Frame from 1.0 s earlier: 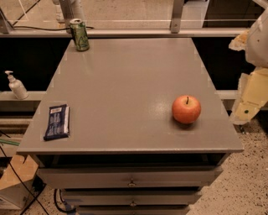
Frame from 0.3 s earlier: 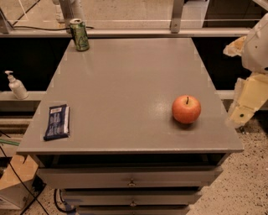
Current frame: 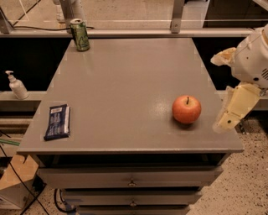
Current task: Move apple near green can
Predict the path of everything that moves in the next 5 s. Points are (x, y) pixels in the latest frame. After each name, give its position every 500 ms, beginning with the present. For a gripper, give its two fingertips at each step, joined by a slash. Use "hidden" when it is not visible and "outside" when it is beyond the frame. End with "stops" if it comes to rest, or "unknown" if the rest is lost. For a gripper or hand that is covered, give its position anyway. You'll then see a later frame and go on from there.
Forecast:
red apple: (186, 110) (186, 110) (186, 110) (186, 110) (186, 110) (184, 107) (181, 104) (178, 102) (167, 94) (148, 79) (134, 69)
robot gripper: (217, 130)/(212, 61) (205, 128)/(202, 62) (192, 127)/(192, 66) (188, 129)/(192, 74) (183, 129)/(187, 87) (177, 121)/(180, 92) (173, 117)/(176, 93) (169, 115)/(173, 91) (159, 105)/(163, 83) (139, 89)/(144, 69) (125, 79)/(130, 61)

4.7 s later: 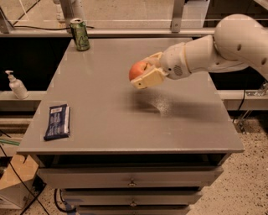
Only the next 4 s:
red apple: (142, 73) (130, 67) (118, 61) (109, 56) (107, 54) (105, 52) (101, 51) (97, 50) (96, 49)
robot gripper: (133, 84)/(138, 64) (121, 77)/(126, 59) (109, 71)/(114, 54) (101, 66)/(106, 50) (99, 63)/(104, 48) (97, 61)/(102, 45) (94, 60)/(99, 44) (90, 61)/(96, 42) (87, 66)/(96, 39)

